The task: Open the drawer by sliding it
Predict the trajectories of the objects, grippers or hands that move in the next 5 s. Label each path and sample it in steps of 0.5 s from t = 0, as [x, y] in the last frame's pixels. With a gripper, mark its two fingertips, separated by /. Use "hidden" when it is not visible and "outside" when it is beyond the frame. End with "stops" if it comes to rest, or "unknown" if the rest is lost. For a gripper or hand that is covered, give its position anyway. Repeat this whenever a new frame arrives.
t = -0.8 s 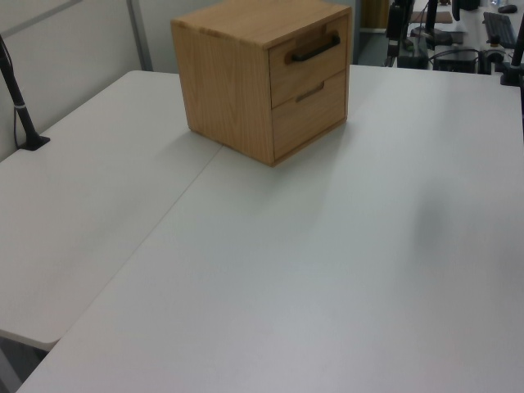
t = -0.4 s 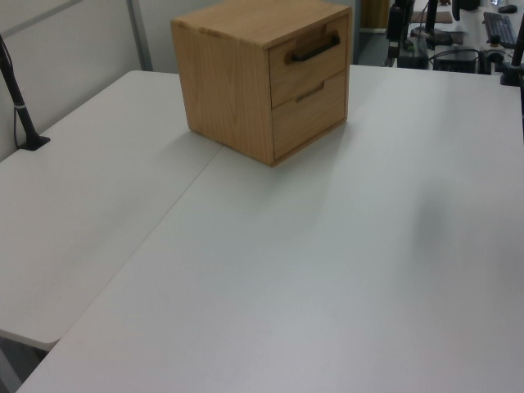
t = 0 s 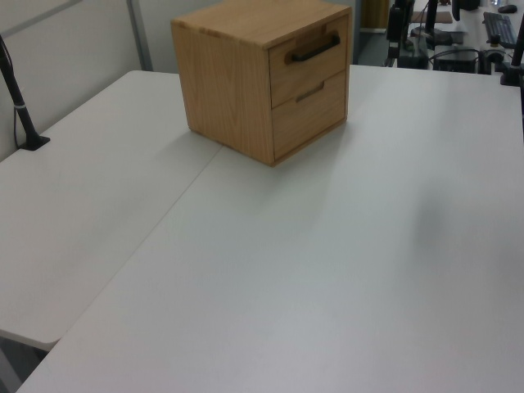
wooden drawer with black handle: [278, 52] [278, 52] [278, 52] [278, 52] [278, 52] [279, 52] [294, 57] [328, 67] [350, 75] [353, 75] [355, 75]
gripper: [401, 41]/[393, 57] [403, 40]/[394, 56] [375, 38]/[343, 40] [349, 52]/[318, 38] [337, 52]/[321, 41] [327, 54]/[322, 50] [341, 57]/[335, 54] [387, 70]/[380, 68] [414, 78]/[406, 76] [419, 80]/[410, 78] [439, 39]/[399, 34]

